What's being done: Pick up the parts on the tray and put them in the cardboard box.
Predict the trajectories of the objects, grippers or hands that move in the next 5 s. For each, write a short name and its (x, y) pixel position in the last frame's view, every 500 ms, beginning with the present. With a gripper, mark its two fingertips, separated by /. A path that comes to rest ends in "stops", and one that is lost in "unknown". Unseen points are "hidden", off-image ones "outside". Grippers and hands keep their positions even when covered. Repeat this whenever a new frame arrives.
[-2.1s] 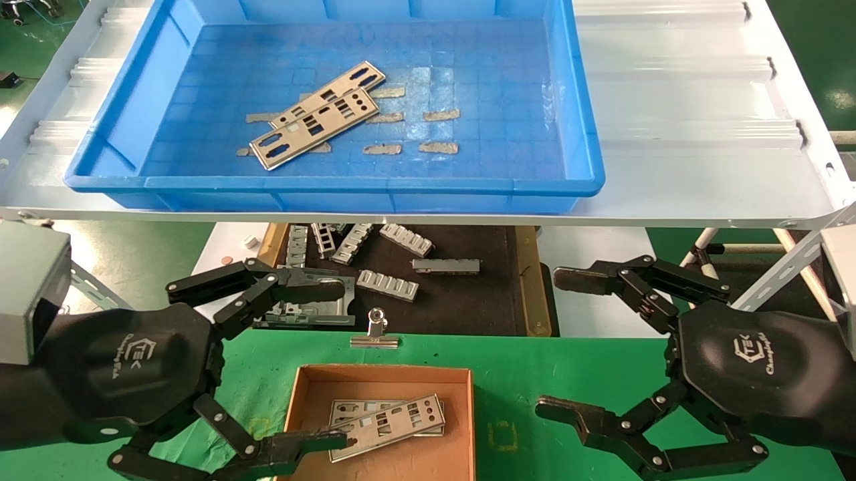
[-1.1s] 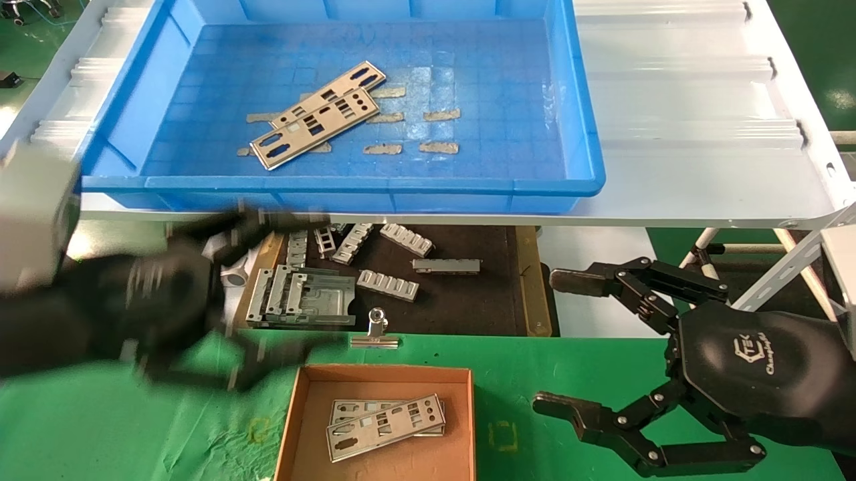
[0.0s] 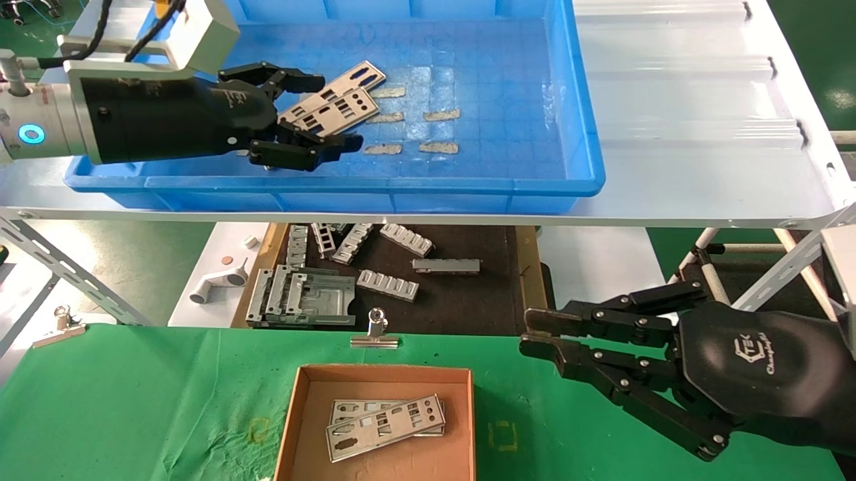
metal I/O shield plate: (314, 128) (314, 128) (314, 128) (315, 128) (313, 124) (309, 116) (305, 80) (297, 67) (300, 265) (323, 424) (351, 454)
robot's left gripper: (354, 136)/(325, 87) (349, 138)/(320, 90) (347, 139)/(318, 92) (345, 134)/(318, 91) (341, 121)/(323, 94) (336, 105)/(325, 88) (334, 68)/(322, 49) (322, 64)/(313, 38) (334, 246)/(334, 212) (351, 445)/(356, 412) (392, 453)/(393, 427)

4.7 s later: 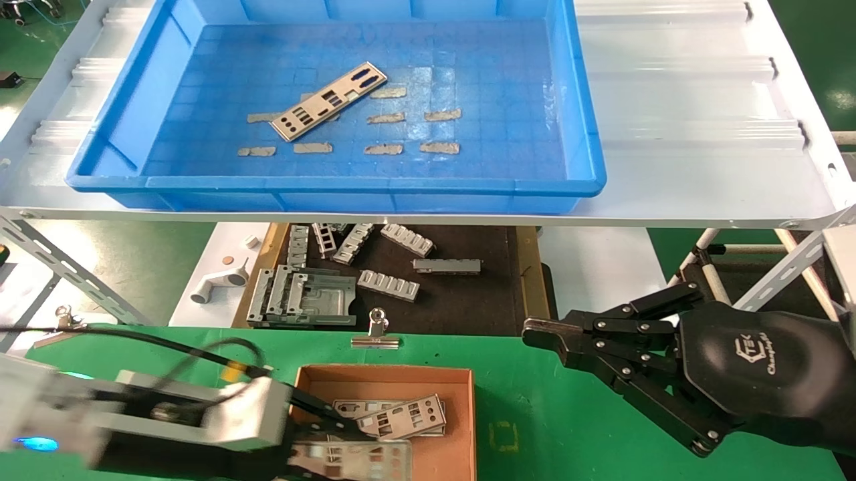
metal I/O shield plate: (340, 468) (359, 445) (377, 423) stops
robot's left gripper: (369, 460)/(372, 431) (401, 443)/(400, 419) (406, 428)/(404, 406) (406, 427)/(404, 400) (406, 431)/(401, 384) (407, 415)/(398, 349) (396, 398)/(386, 321) (372, 394)/(365, 302) (341, 418)/(342, 301) stops
robot's right gripper: (549, 354)/(550, 347) (549, 354)/(550, 347) (549, 354)/(550, 347) (549, 354)/(550, 347) (549, 354)/(550, 347) (549, 361)/(551, 341) (552, 386)/(559, 321) (564, 419)/(574, 301) (571, 432)/(582, 295) stops

